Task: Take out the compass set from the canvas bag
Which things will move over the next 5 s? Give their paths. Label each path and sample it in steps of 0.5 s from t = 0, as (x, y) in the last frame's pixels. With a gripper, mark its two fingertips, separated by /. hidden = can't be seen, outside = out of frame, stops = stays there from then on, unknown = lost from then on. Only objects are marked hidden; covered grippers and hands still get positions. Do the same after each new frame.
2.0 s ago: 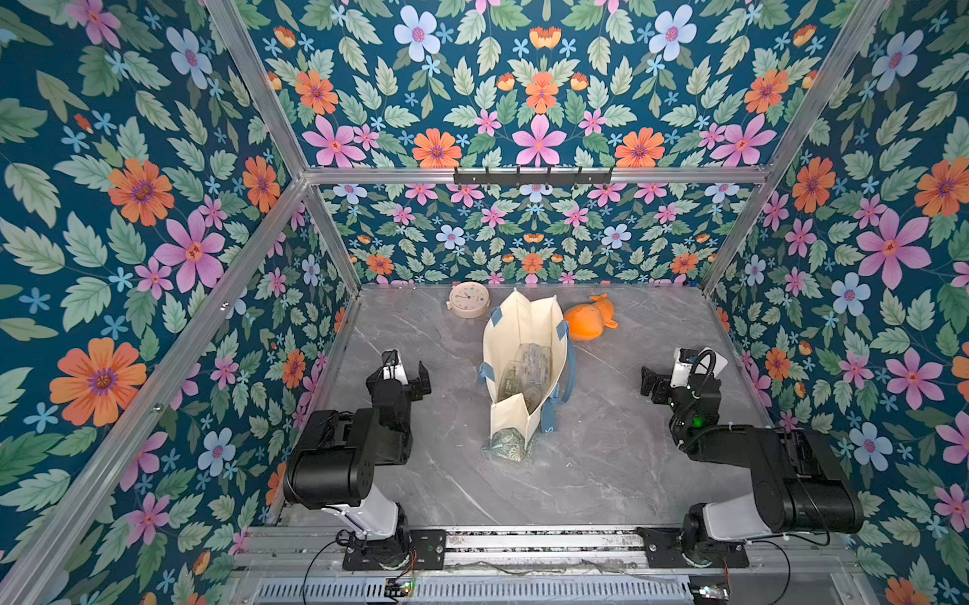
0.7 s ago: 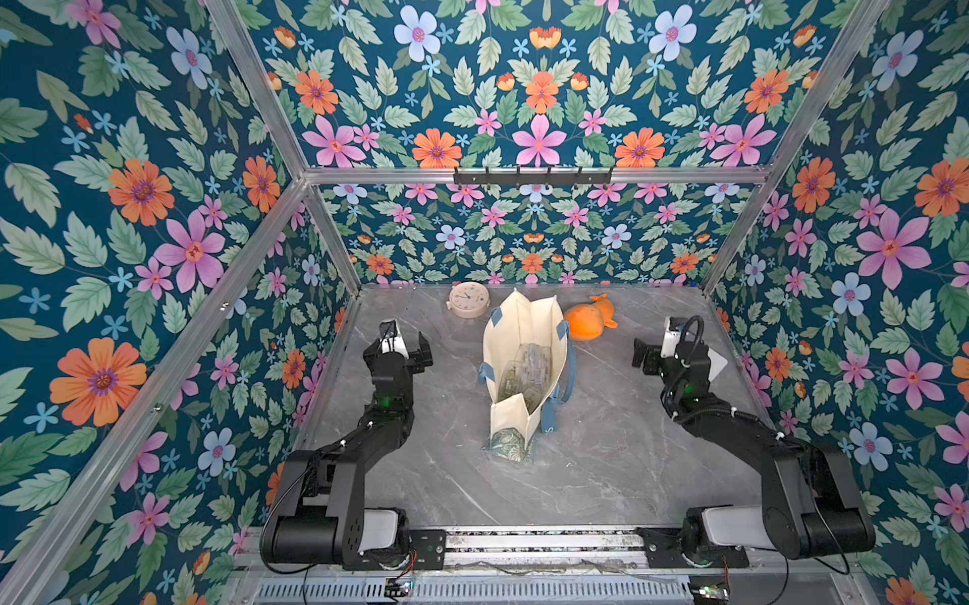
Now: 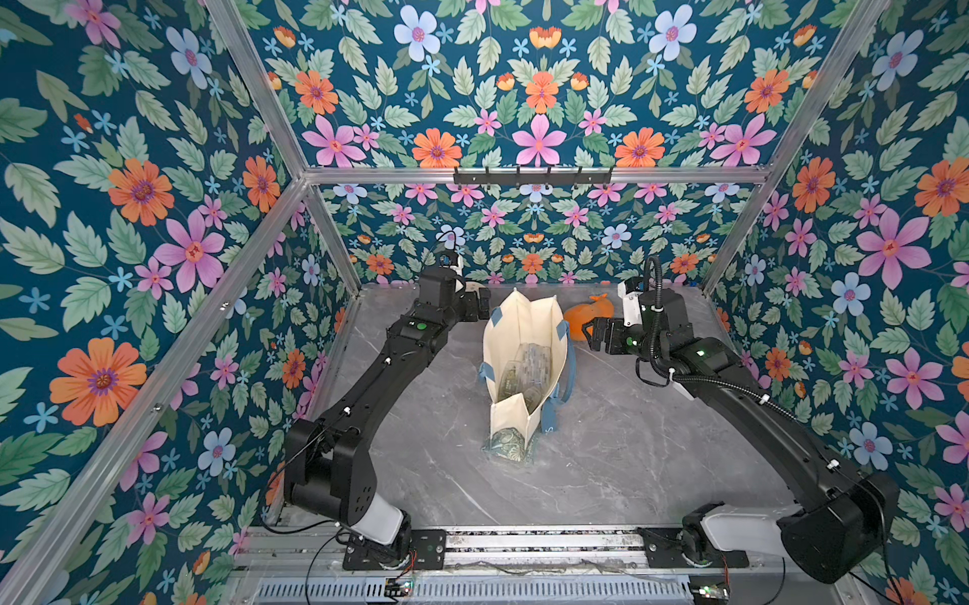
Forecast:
cream canvas bag with blue handles: (525, 375) (525, 375) (524, 377) (522, 378) (525, 377) (523, 375) (509, 375) (502, 384) (516, 393) (501, 383) (486, 372)
clear compass case with white label: (531, 371) (531, 371) (531, 371) (531, 371) (531, 372) (528, 369) (513, 366) (507, 377) (530, 399) (513, 378) (495, 357)
greenish compass case: (513, 384) (513, 384) (513, 384) (513, 384) (513, 385) (510, 383) (504, 378) hidden (516, 411) (495, 393) (474, 375)
robot's left gripper: (450, 293)/(487, 293) (464, 295)/(500, 294) (466, 304)/(500, 300) (467, 330)/(500, 326) (465, 334)/(500, 333) (485, 335)/(486, 335) (476, 304)/(477, 304) (493, 330)/(494, 330) (497, 341)/(498, 341) (480, 314)/(481, 314) (479, 312)/(480, 313)
robot's right gripper: (583, 328)/(618, 329) (565, 332)/(597, 337) (556, 338)/(584, 345) (549, 347)/(564, 351) (548, 354)/(562, 357) (554, 360)/(561, 362) (534, 356)/(535, 356) (541, 380)/(547, 381) (542, 380)/(554, 378) (539, 373)/(562, 371) (519, 375)/(537, 368)

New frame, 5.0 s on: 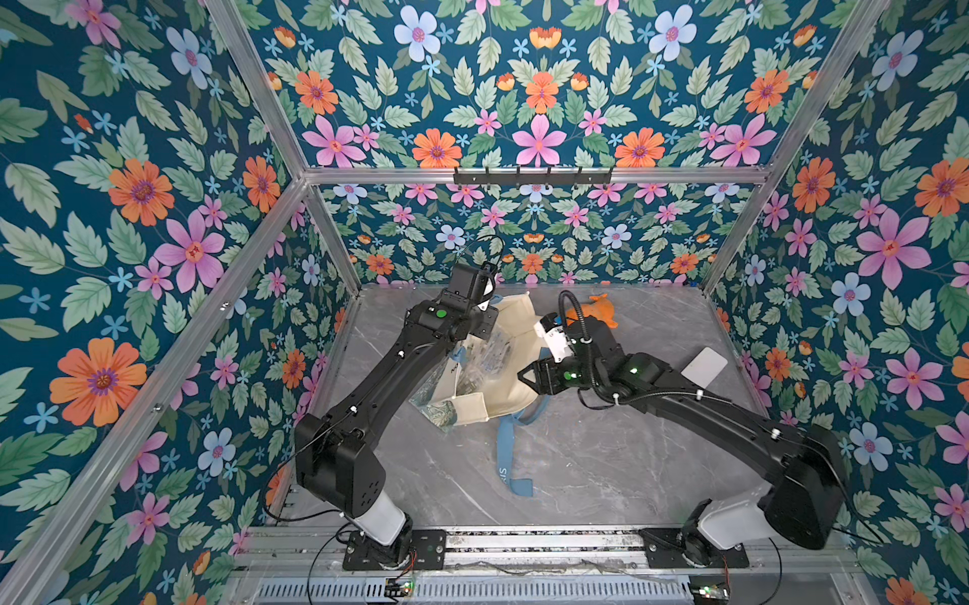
cream canvas bag with blue handles: (486, 372) (483, 377) (484, 380) (490, 381) (505, 383) (519, 385) (517, 385) (514, 381) stops
clear compass case with white label: (495, 357) (506, 365) (515, 370) (516, 369) hidden hidden hidden hidden (510, 368) (507, 360) (554, 369)
greenish compass case: (474, 375) (475, 381) hidden hidden hidden hidden hidden hidden (495, 402) (492, 405) (484, 406)
robot's left gripper: (479, 312)/(480, 313) (486, 319)/(487, 319) (488, 324)/(489, 325) (489, 330)/(490, 330) (494, 331)/(495, 331) (504, 341)/(504, 342) (504, 345)/(505, 346) (499, 348)/(500, 349) (495, 341)/(495, 341) (490, 339)/(491, 339) (485, 336)/(486, 337)
robot's right gripper: (519, 375)/(537, 368) (518, 409)/(531, 406) (516, 401)/(529, 400) (509, 388)/(522, 391) (507, 374)/(521, 380) (512, 360)/(525, 369) (497, 361)/(512, 370) (496, 362)/(501, 364) (498, 343)/(504, 344) (505, 334)/(511, 335) (572, 340)/(578, 340)

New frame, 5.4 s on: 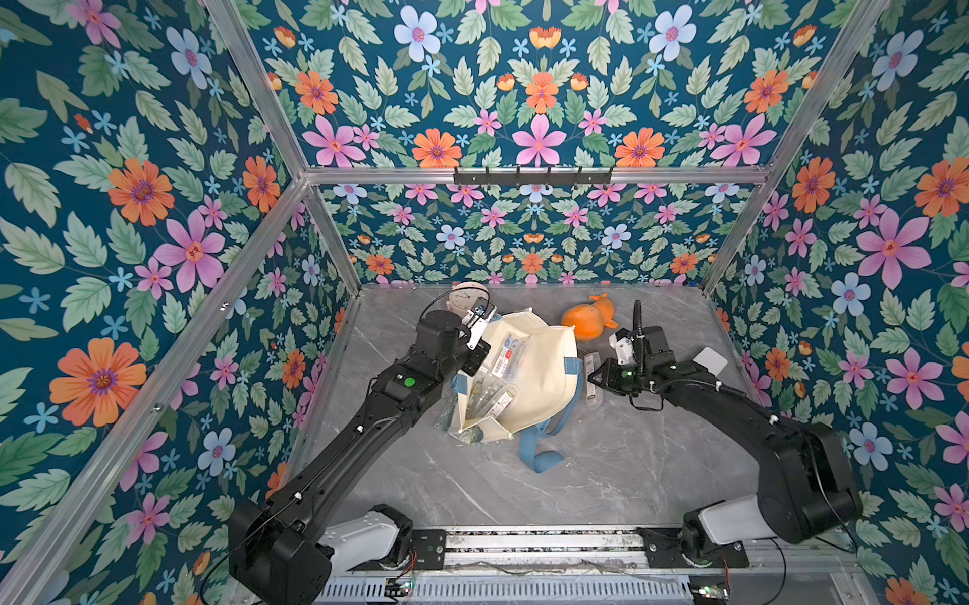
cream canvas bag with blue handles: (515, 380) (501, 382) (498, 383) (498, 384) (499, 384) (501, 385) (495, 381) (492, 380) (491, 380) stops
clear compass case with white label: (498, 404) (479, 403) (476, 402) (477, 402) (478, 402) (480, 404) (476, 400) (473, 397) (472, 396) stops
clear plastic compass case: (484, 395) (469, 394) (467, 393) (468, 393) (469, 393) (471, 394) (466, 392) (466, 389) (466, 389) (457, 383) (455, 380)
clear compass case with red label: (506, 358) (493, 356) (492, 356) (493, 357) (496, 357) (500, 359) (499, 364) (496, 363) (495, 362) (486, 358) (485, 356)
greenish compass case: (477, 407) (463, 408) (461, 408) (462, 408) (463, 408) (465, 408) (460, 401) (459, 398) (459, 398) (450, 389) (447, 385)
robot's left gripper: (478, 330)/(479, 331) (468, 327)/(469, 328) (468, 330)/(469, 330) (470, 332)/(471, 332) (473, 331)/(474, 332) (478, 330)/(478, 331) (469, 329)/(481, 338) (442, 349)/(467, 362) (427, 354)/(458, 365) (446, 353)/(447, 354) (445, 327)/(447, 328)
robot's right gripper: (589, 379)/(594, 381) (575, 389)/(580, 391) (572, 390)/(583, 395) (573, 388)/(589, 394) (579, 374)/(599, 378) (542, 351)/(565, 333) (533, 336)/(535, 334) (528, 335)/(528, 335) stops

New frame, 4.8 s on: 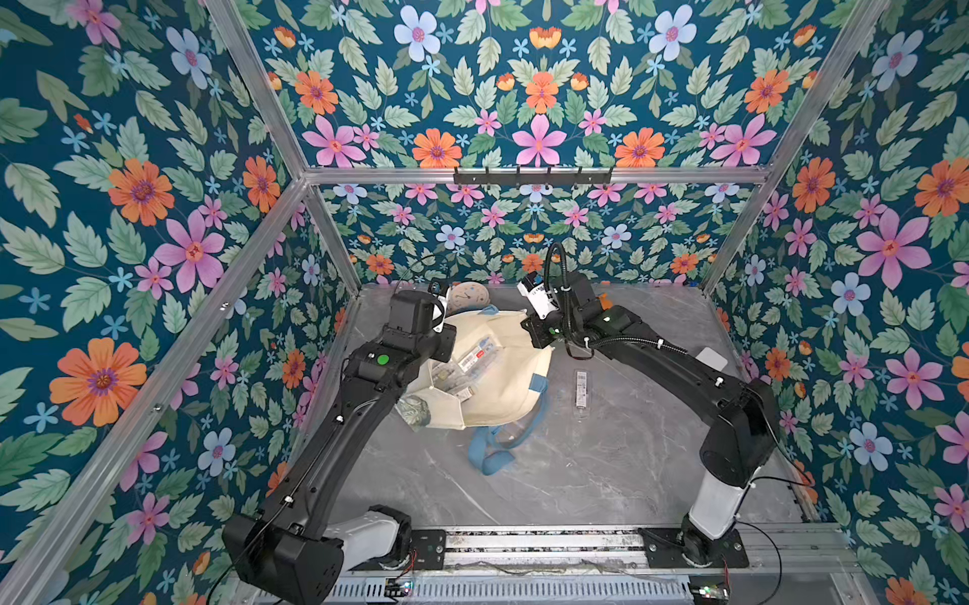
clear compass case with white label: (459, 392) (477, 395) (475, 401) (471, 405) (471, 405) (471, 403) (471, 398) (473, 392) (484, 388) (525, 382) (588, 369)
clear plastic compass case: (450, 378) (462, 383) (462, 388) (461, 391) hidden hidden hidden hidden (463, 392) (466, 389) (469, 387)
clear compass case with red label: (478, 355) (495, 357) (497, 365) hidden hidden hidden hidden hidden hidden (499, 362) (500, 361)
greenish compass case: (444, 383) (451, 389) (453, 393) (453, 396) hidden hidden hidden hidden (463, 399) (467, 397) (471, 396)
robot's left gripper: (441, 327)/(443, 327) (454, 339)/(456, 340) stops
robot's right gripper: (523, 324)/(523, 324) (524, 341)/(538, 333) (489, 391)/(502, 384) (483, 393)/(506, 387) (480, 413)/(490, 387) (483, 414)/(488, 389) (486, 406)/(492, 389) (489, 408)/(495, 394) (498, 404)/(507, 390) (521, 411)/(531, 396) (594, 384)/(610, 379)

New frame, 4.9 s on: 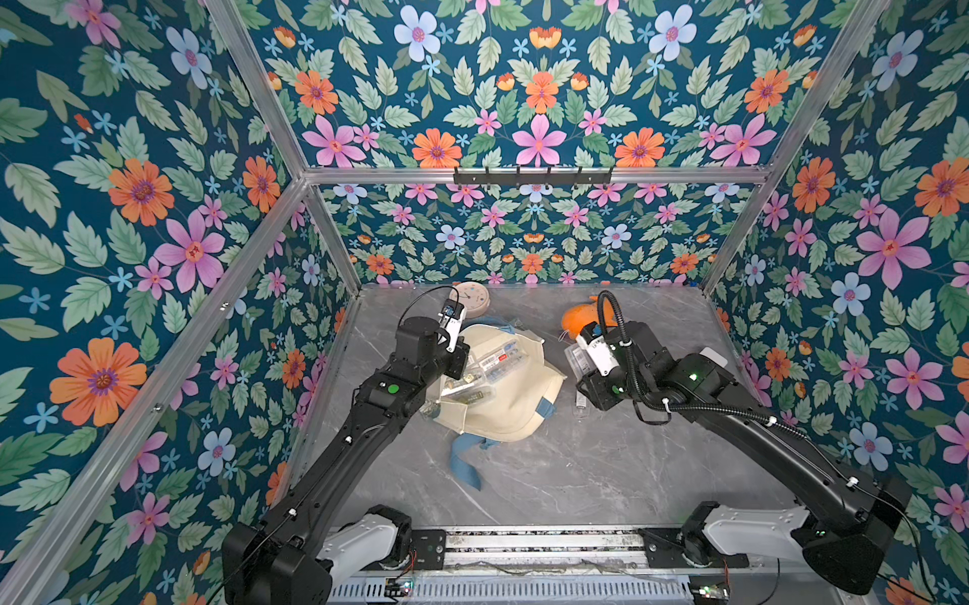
clear compass case with white label: (581, 365) (613, 386) (606, 390) (600, 389) (600, 389) (600, 389) (600, 389) (600, 389) (600, 389) (600, 389) hidden
robot's right gripper: (578, 387)/(593, 378) (602, 391)/(617, 392) (595, 395)/(610, 397) (592, 393)/(611, 396) (595, 384)/(615, 387) (572, 375)/(593, 373) (532, 380)/(552, 375) (482, 400)/(496, 391) (471, 407)/(478, 381) (462, 391)/(468, 362) (471, 386)/(478, 367)

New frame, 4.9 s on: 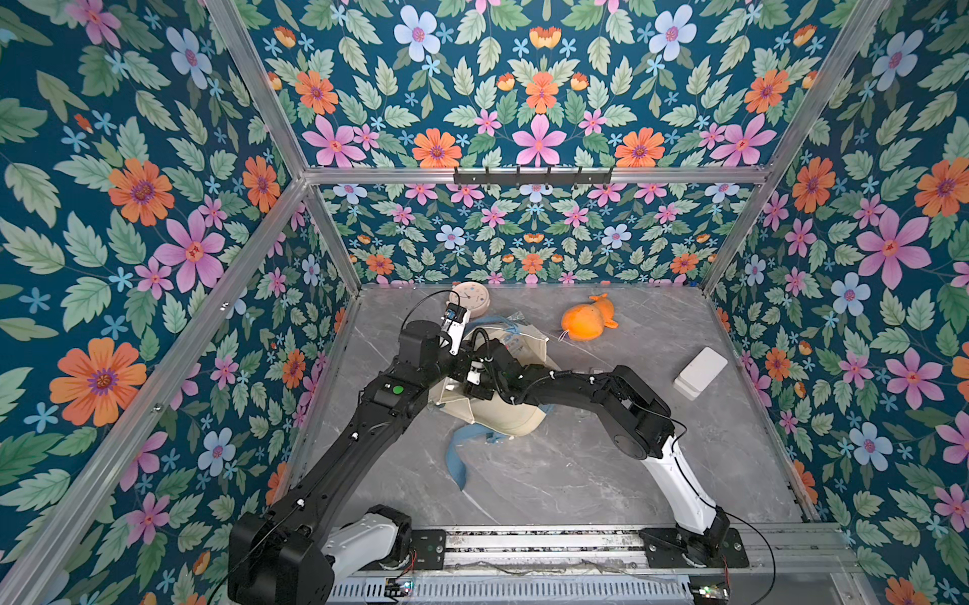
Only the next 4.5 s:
clear plastic compass case: hidden (481, 371) (486, 365) (492, 368) (521, 369) (619, 365) (623, 381) (623, 388) stops
robot's right gripper: (465, 384)/(472, 363) (480, 390)/(488, 377) (488, 390)/(497, 378) (499, 399)/(509, 387) (526, 391)/(539, 379) (612, 368)/(628, 368) (614, 387)/(628, 390) (611, 394)/(626, 398) (609, 394)/(626, 399) (611, 386)/(629, 390)

